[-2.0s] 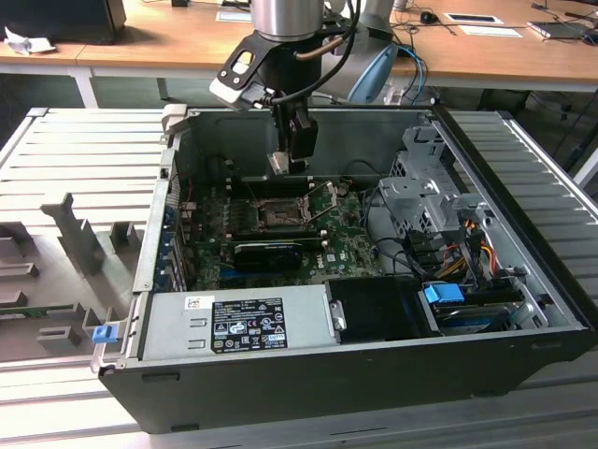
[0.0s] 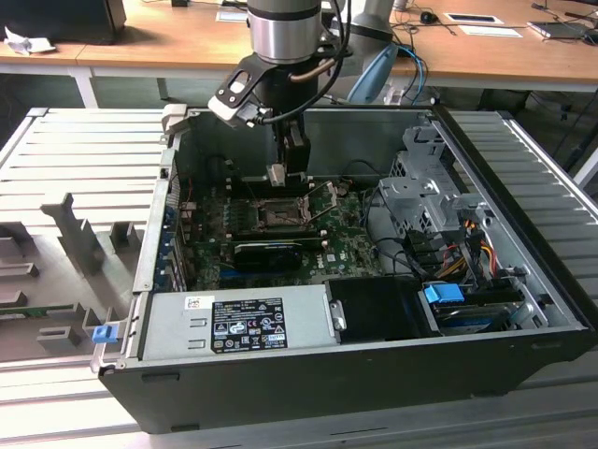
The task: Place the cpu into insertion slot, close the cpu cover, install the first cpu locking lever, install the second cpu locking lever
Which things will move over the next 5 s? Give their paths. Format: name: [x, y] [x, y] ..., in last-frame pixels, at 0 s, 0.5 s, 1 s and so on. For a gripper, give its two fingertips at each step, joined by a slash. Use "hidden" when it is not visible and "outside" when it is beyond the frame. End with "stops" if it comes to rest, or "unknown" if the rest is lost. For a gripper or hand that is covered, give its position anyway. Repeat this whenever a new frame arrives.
silver CPU chip: [283, 175] [283, 176] [283, 176] [283, 178] [282, 181] [282, 183] [282, 184] stops
gripper: [296, 196]/[289, 176] [296, 197]/[289, 177] [296, 199]/[289, 178] [295, 200]/[288, 179] [294, 202]/[288, 182] [294, 205]/[288, 184] [294, 206]/[288, 186] [294, 207]/[288, 187] stops

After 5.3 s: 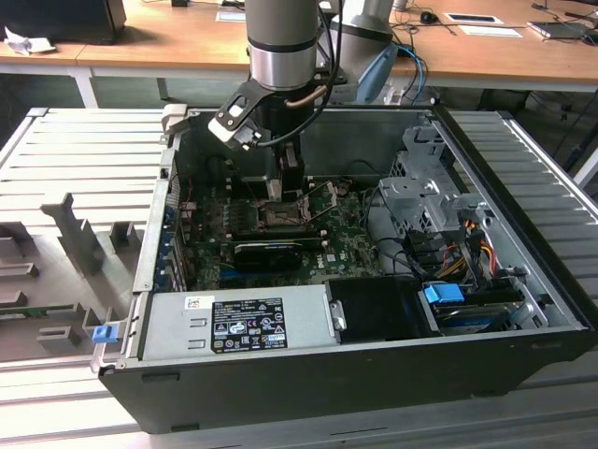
silver CPU chip: [281, 189] [281, 190] [281, 191] [281, 192] [281, 194] [281, 195] [281, 196] [281, 199] [281, 202] [280, 206] [280, 208]
gripper: [293, 212]/[288, 192] [293, 213]/[288, 193] [293, 214]/[288, 194] [292, 216]/[288, 196] [292, 218]/[288, 197] [292, 219]/[287, 199] [292, 220]/[287, 200] [291, 220]/[287, 200] [290, 225]/[287, 205] [289, 230]/[286, 210] [289, 234]/[286, 214]

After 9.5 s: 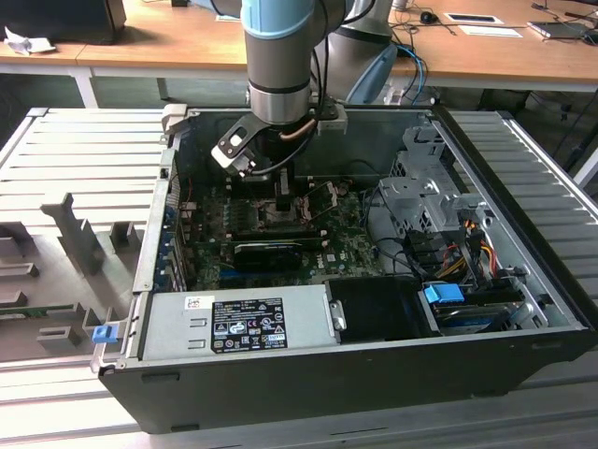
gripper: [288, 220]/[288, 220] [289, 219]/[289, 218] [289, 209]/[289, 209] [289, 201]/[289, 201] [294, 200]/[294, 200] [296, 200]/[296, 200] [296, 199]/[296, 198] [297, 197]/[296, 197] stops

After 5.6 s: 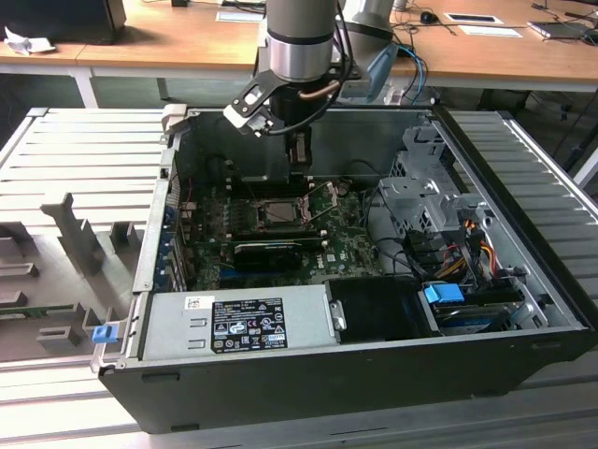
gripper: [299, 193]/[299, 192] [301, 192]/[301, 192] [302, 190]/[302, 190] [309, 190]/[309, 189] [317, 189]/[317, 189] [322, 191]/[321, 191] [329, 193]/[329, 193] [341, 194]/[341, 194] [347, 195]/[347, 195] [354, 197]/[354, 197] [349, 201]/[349, 201]

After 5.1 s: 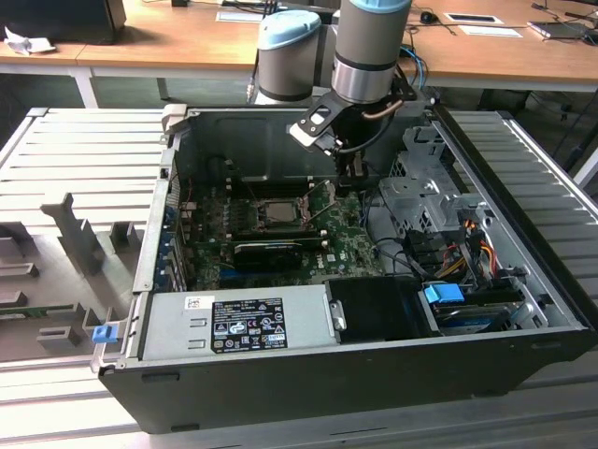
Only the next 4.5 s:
gripper: [348, 201]/[348, 201] [346, 201]/[346, 201] [345, 201]/[345, 201] [344, 202]/[344, 201] [343, 202]/[342, 201] [342, 202]/[341, 201] [340, 202]/[340, 202] [339, 202]/[339, 201] [335, 202]/[335, 202] [332, 202]/[332, 202]

